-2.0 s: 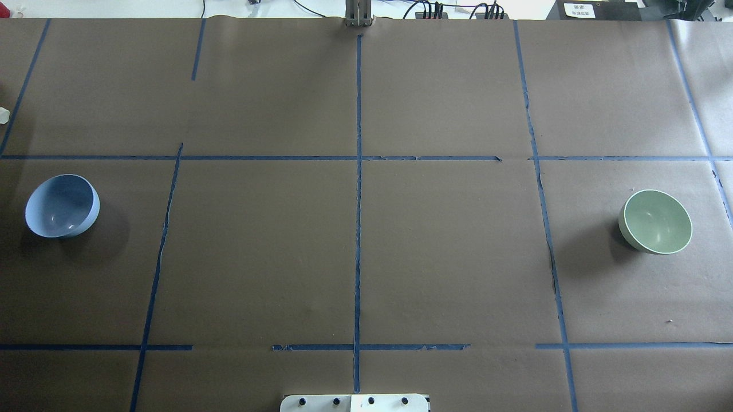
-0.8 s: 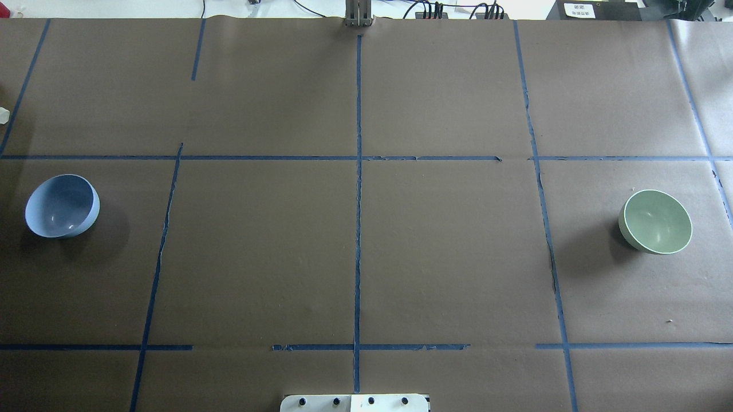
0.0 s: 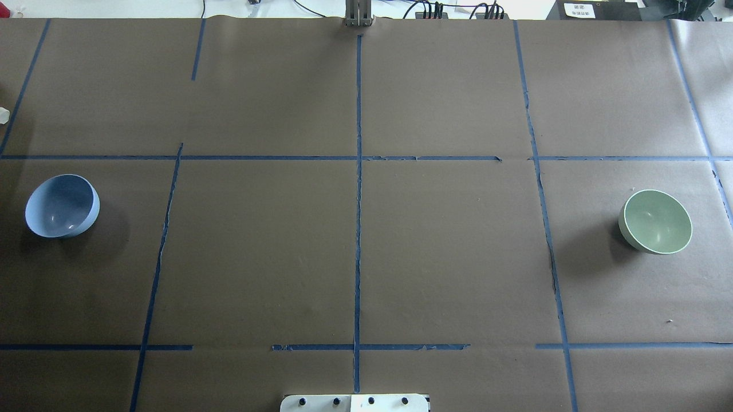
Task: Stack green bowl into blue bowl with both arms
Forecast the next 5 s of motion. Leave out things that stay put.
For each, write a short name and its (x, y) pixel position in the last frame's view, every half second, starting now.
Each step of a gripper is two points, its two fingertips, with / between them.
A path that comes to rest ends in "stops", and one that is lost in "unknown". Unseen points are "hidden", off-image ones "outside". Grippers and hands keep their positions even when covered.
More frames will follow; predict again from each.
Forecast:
blue bowl: (62, 206) (62, 206) (62, 206) (66, 217) (98, 193) (243, 169) (336, 191) (352, 203) (352, 211) stops
robot's left gripper: outside outside/(30, 191) (20, 219)/(57, 214) (43, 224)/(50, 223) (71, 212)/(73, 211) (216, 185)/(218, 184) (322, 215)/(325, 214) (328, 225)/(331, 224) (296, 216)/(324, 202) (215, 205)/(263, 191) (156, 201)/(207, 191)
robot's right gripper: outside outside outside outside outside outside outside outside outside outside (687, 187)/(724, 190)

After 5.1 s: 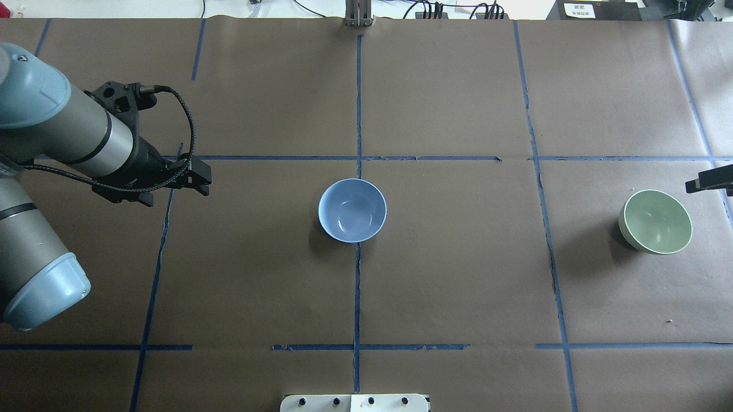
green bowl: (655, 222) (655, 222) (653, 218) (646, 207) (638, 196) (562, 148) (469, 149) (391, 184) (370, 200) (360, 204) (352, 208)
robot's left gripper: (153, 201)/(204, 191) (145, 198)/(196, 188) (141, 201)/(192, 190) (139, 202)/(190, 192) (133, 203)/(184, 193) (130, 198)/(181, 188) (96, 187)/(148, 182) (18, 167)/(72, 172) outside/(46, 172) outside/(40, 174) outside/(38, 175)
robot's right gripper: (683, 192)/(720, 195) (668, 222)/(705, 225) (669, 228)/(699, 230) (677, 227)/(678, 227) (652, 192)/(653, 193) (584, 155)/(585, 156) (495, 158)/(496, 159) (414, 195)/(415, 195) (389, 207)/(390, 208) (376, 200)/(381, 202) (361, 183)/(394, 195)

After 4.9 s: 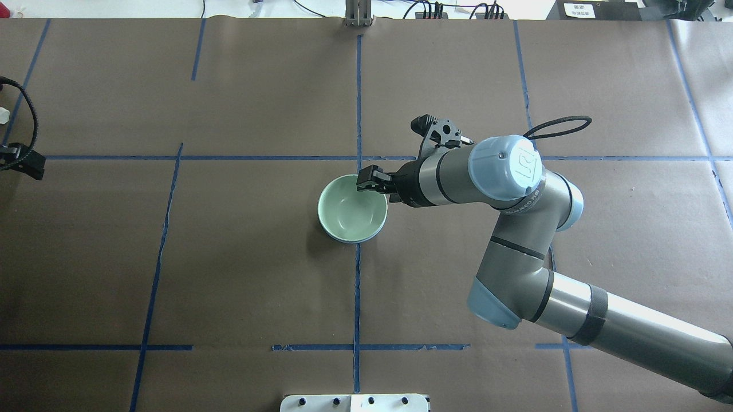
robot's left gripper: outside/(39, 175) outside/(16, 175) outside outside outside stops
robot's right gripper: (362, 186)/(388, 196) (399, 155)/(436, 170) (494, 133)/(531, 140) (614, 144)/(650, 138) (699, 162)/outside outside outside outside stops

